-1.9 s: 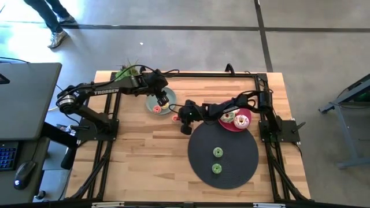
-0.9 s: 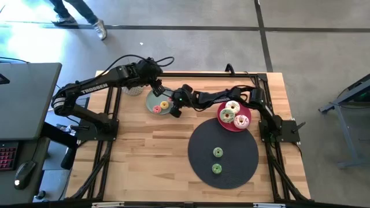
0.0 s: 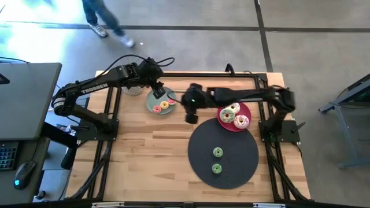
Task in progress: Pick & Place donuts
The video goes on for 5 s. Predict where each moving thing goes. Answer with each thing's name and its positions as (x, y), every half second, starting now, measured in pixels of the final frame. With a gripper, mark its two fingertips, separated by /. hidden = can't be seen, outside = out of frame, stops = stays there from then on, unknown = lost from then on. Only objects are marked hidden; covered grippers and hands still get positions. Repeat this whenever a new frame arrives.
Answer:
small green donut: (218, 152) hidden (218, 152) (217, 153) (217, 155) (215, 155) (199, 137) (179, 114) (163, 96) (165, 96) (167, 95)
robot's left gripper: (159, 78)/(163, 83) (160, 79)/(164, 85) (160, 79)/(164, 85) (160, 79)/(164, 85) (160, 79)/(164, 85) (160, 79)/(164, 85) (149, 67)/(154, 73) (147, 66)/(152, 72) (146, 67)/(151, 73) (146, 68)/(150, 74) (149, 73)/(153, 79)
robot's right gripper: (182, 108)/(183, 102) (208, 145)/(207, 138) (216, 150)/(217, 143) (218, 154)/(218, 147) (217, 155)/(217, 149) (216, 155)/(216, 151) (191, 130)/(191, 129) (170, 99)/(170, 98) (162, 96)/(162, 96) (164, 96)/(165, 93) (165, 97)/(167, 92)

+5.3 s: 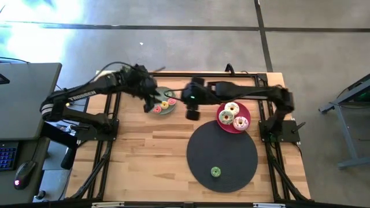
small green donut: (216, 172) (216, 172) (216, 172) (215, 172) (215, 173) (204, 155) (178, 118) (161, 99) stops
robot's left gripper: (160, 96)/(162, 102) (179, 128)/(178, 134) (181, 126)/(181, 133) (181, 126)/(181, 132) (181, 125)/(181, 132) (175, 121)/(176, 128) (154, 87)/(158, 94) (136, 79)/(141, 85) (136, 79)/(142, 85) (137, 80)/(142, 86) (117, 76)/(123, 81)
robot's right gripper: (184, 102)/(185, 95) (214, 129)/(214, 123) (221, 168)/(219, 162) (217, 171)/(216, 166) (217, 174)/(216, 170) (209, 168)/(209, 168) (176, 112)/(176, 111) (159, 97)/(159, 97) (158, 95)/(159, 94) (157, 97)/(159, 93) (181, 95)/(182, 89)

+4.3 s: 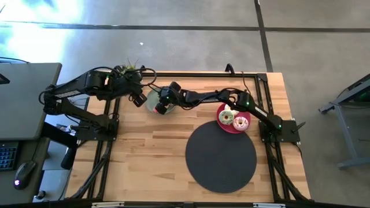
robot's left gripper: (137, 79)/(142, 85) (127, 77)/(133, 83) (123, 86)/(126, 92) (125, 93)/(126, 99) (130, 97)/(130, 104) (141, 105)/(141, 112) (145, 109)/(145, 116) (146, 111)/(146, 118) stops
robot's right gripper: (159, 97)/(160, 94) (164, 97)/(166, 92) (207, 99)/(208, 93) (238, 114)/(238, 108) (243, 120)/(242, 114) (239, 123)/(238, 117) (238, 120)/(237, 114) stops

